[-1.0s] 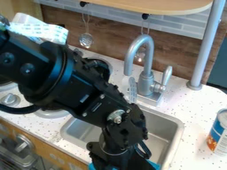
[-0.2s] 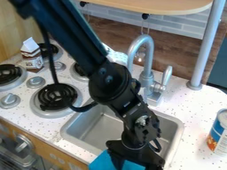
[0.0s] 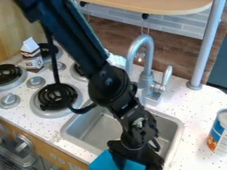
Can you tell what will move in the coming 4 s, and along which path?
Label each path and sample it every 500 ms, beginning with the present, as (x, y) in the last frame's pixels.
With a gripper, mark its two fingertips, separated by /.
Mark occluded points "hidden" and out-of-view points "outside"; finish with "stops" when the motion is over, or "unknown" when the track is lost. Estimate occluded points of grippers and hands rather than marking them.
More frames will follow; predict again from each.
blue cloth: (123, 165) (120, 165) (127, 165) (146, 166) (165, 166) (183, 167) (192, 165) stops
black robot gripper: (121, 169)/(151, 169) (116, 169)/(144, 169) (117, 169)/(144, 169) outside outside outside outside outside (189, 151)/(221, 157)

